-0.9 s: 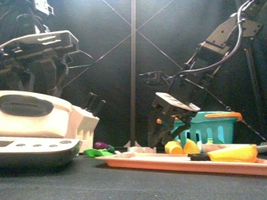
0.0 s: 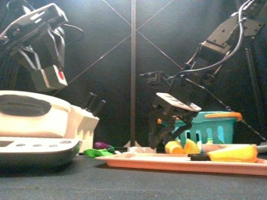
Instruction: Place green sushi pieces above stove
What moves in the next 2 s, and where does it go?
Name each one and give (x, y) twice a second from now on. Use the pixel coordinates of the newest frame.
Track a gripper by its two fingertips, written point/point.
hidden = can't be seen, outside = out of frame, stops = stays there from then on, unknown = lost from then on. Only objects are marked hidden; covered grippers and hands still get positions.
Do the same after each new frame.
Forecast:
green sushi roll with red centre: (49, 78) (37, 98) hidden hidden hidden
left gripper: (40, 79)/(62, 73) (30, 96)/(47, 92) (30, 114)/(46, 110) (33, 126)/(50, 123) (35, 133)/(52, 130)
right gripper: (151, 148)/(164, 144) (153, 152)/(162, 147) (151, 153)/(161, 149) (148, 152)/(161, 149) (146, 152)/(160, 149)

